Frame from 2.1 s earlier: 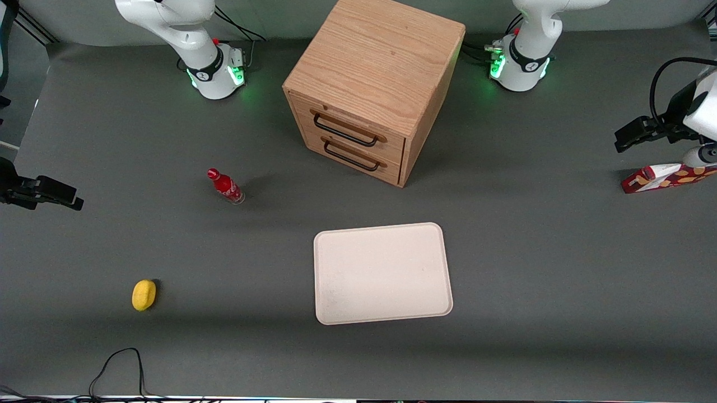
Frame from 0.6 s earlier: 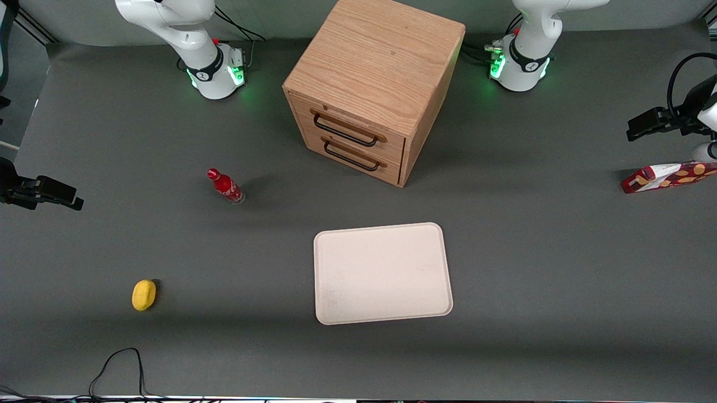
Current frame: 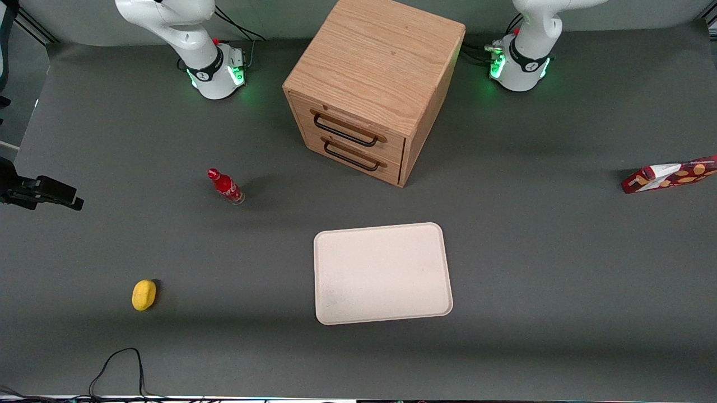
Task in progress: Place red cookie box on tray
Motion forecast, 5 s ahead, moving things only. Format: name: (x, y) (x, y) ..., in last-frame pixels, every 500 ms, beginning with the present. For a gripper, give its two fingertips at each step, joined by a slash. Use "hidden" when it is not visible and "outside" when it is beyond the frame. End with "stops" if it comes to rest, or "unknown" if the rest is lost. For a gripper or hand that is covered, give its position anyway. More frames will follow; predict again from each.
red cookie box: (671, 176) (671, 176) (671, 176) (671, 176) (671, 176) (671, 176) (670, 176) (669, 176) (674, 174) (676, 171) (613, 184)
gripper: outside outside outside (715, 123)/outside (689, 144)/(704, 172) (677, 150)/(690, 178) (673, 163)/(681, 182) (676, 174)/(676, 175) (685, 173)/(685, 174) (702, 163)/(703, 164) (642, 171)/(642, 172)

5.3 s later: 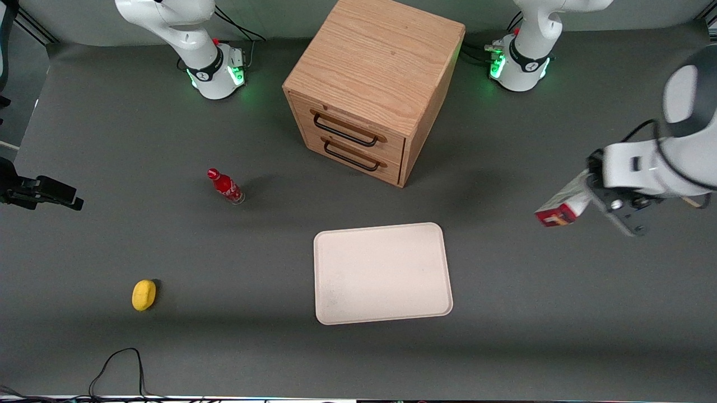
red cookie box: (580, 190) (502, 232) (453, 260) (441, 267) (439, 271) stops
gripper: (591, 184)/(592, 185) (497, 235)/(498, 236) (444, 263)/(445, 263) (440, 268)/(441, 268) (437, 273)/(438, 273) (436, 270)/(437, 270) (429, 272)/(444, 269) (424, 276)/(456, 270) (444, 256)/(481, 248) (508, 210)/(549, 206) (602, 173)/(647, 167)

